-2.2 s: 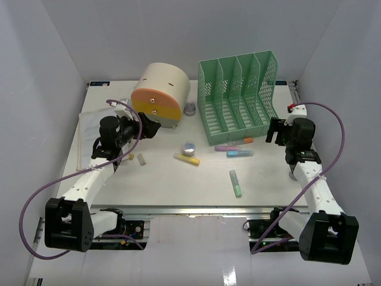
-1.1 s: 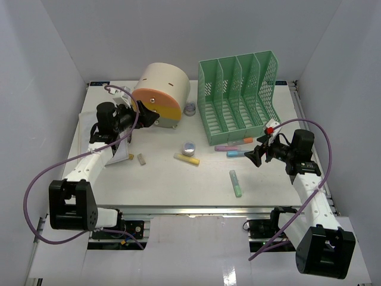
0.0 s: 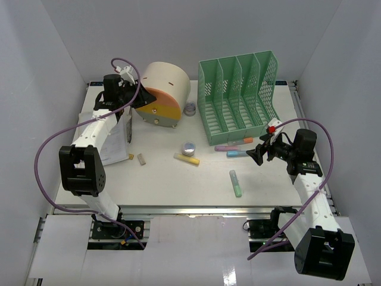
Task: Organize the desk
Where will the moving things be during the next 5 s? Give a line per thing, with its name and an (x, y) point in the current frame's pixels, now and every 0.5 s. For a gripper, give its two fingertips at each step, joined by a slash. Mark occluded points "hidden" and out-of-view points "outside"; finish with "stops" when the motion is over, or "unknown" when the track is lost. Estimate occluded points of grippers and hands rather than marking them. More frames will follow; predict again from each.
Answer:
orange top drawer: (156, 98) (153, 105) stops
grey eraser: (141, 159) (141, 159) (141, 159) (141, 159) (141, 159) hidden (142, 159) (142, 161) (151, 153) (158, 120) (160, 101)
robot's left gripper: (152, 99)/(155, 98) (147, 114)/(151, 113) (144, 118)/(157, 115) (136, 125)/(152, 126) (136, 152)/(150, 147) (141, 172)/(153, 165) (136, 162)/(146, 157) (139, 157)/(142, 155) (150, 151)/(153, 150) (158, 109)/(161, 108) (156, 93)/(160, 92)
robot's right gripper: (247, 151)/(259, 138) (247, 150)/(260, 137) (246, 151)/(258, 138) (221, 153)/(227, 138) (202, 158)/(208, 143) (231, 151)/(238, 139) (231, 150)/(237, 137) (232, 149)/(238, 136) stops

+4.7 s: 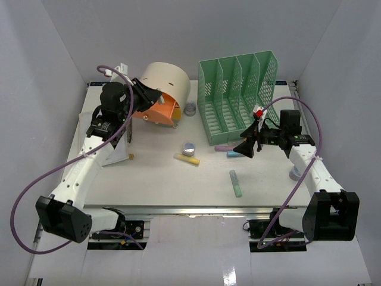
grey eraser: (160, 98) (160, 104) (161, 107) stops
small yellow eraser: (130, 157) (130, 157) (130, 157) (130, 157) hidden hidden hidden hidden (140, 167) (145, 157) (154, 123)
robot's left gripper: (157, 94)/(160, 92) (154, 97)/(158, 95) (147, 97)/(161, 91) (123, 105)/(143, 104) (99, 137)/(120, 134) (85, 140)/(107, 134) (83, 141)/(105, 134) (84, 140)/(106, 133) (85, 140)/(107, 133) (86, 140)/(108, 134) (97, 136)/(119, 133)
robot's right gripper: (233, 148)/(240, 135) (234, 148)/(241, 135) (234, 148)/(241, 135) (211, 165)/(213, 148) (157, 173)/(158, 155) (135, 168)/(141, 153) (129, 165)/(136, 152) (129, 159)/(131, 156) (142, 170)/(142, 166) (148, 155)/(147, 151) (162, 95)/(163, 90)

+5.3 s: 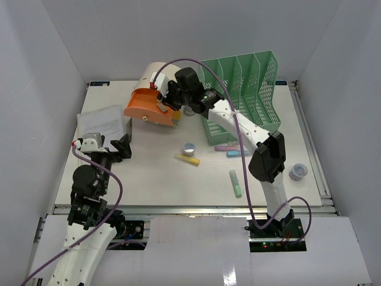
orange top drawer: (151, 107) (151, 107) (151, 107) (151, 107) (151, 105) (154, 101) (156, 97) stops
small yellow eraser: (160, 100) hidden (170, 105) (170, 105) (170, 105) hidden hidden hidden hidden hidden hidden
robot's left gripper: (104, 134)/(127, 133) (118, 134)/(139, 136) (139, 138)/(153, 135) (144, 134)/(144, 134) (144, 122)/(144, 122) (145, 109)/(145, 109) (147, 107)/(150, 103) (145, 115)/(154, 107) (151, 115)/(157, 109) (153, 111)/(156, 109) (150, 123)/(153, 120)
robot's right gripper: (163, 103)/(165, 99) (162, 109)/(168, 94) (204, 148)/(206, 132) (229, 147)/(231, 143) (229, 145)/(232, 140) stops

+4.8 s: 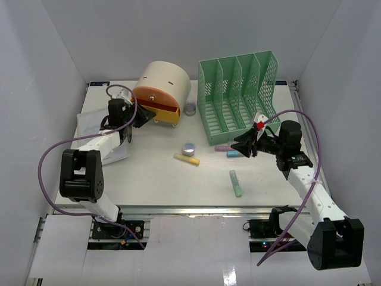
yellow middle drawer: (156, 111) (154, 115) (153, 117) stops
robot's left gripper: (152, 116)/(155, 114) (150, 124)/(153, 122) (149, 129)/(152, 127) (146, 134)/(156, 128) (142, 130)/(155, 130) (187, 142)/(201, 152) (191, 135)/(206, 145) (186, 137)/(200, 148) (183, 143)/(196, 153) (190, 141)/(201, 149) (176, 111)/(190, 115)

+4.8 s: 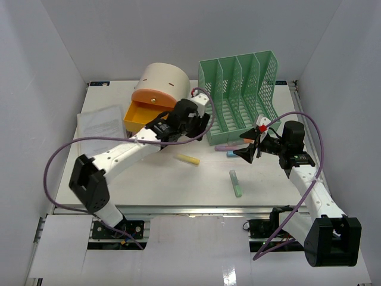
clear jar of paper clips: hidden hidden hidden hidden hidden (298, 172) (298, 172) (293, 166) hidden (166, 117) (165, 120)
robot's left gripper: (190, 124)/(203, 131) (131, 101)/(146, 100) (131, 111)/(143, 109) (128, 107)/(146, 104) (122, 117)/(141, 117) (121, 119)/(140, 121) (122, 120)/(142, 122) (122, 120)/(142, 122) (125, 121)/(144, 124) (121, 121)/(141, 124) (120, 121)/(140, 124)
robot's right gripper: (233, 151)/(239, 136) (233, 151)/(240, 136) (233, 151)/(240, 136) (234, 150)/(241, 135) (257, 139)/(275, 131) (285, 157)/(305, 154) (288, 168)/(307, 165) (285, 170)/(298, 167) (235, 138)/(241, 125) (167, 121)/(170, 108) (162, 119)/(167, 107)

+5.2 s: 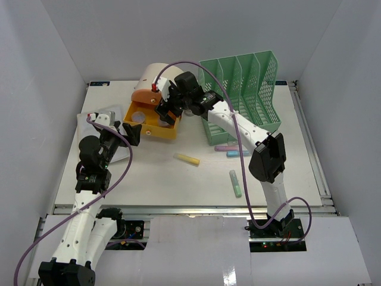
clear jar of paper clips: (190, 108) (190, 108) (190, 108) hidden (190, 108) (190, 108) (190, 108) (190, 108) (194, 111) (198, 115) (183, 117)
green file rack: (238, 98) (238, 98) (238, 98) (239, 97) (248, 93) stops
robot's right gripper: (160, 119)/(168, 102) (167, 122)/(171, 103) (195, 135)/(190, 117) (194, 124)/(192, 110) (206, 120)/(207, 105) (194, 119)/(199, 104) (190, 116)/(196, 103) (186, 111)/(193, 100) (187, 113)/(192, 104) (194, 123)/(199, 114) (183, 118)/(186, 106)

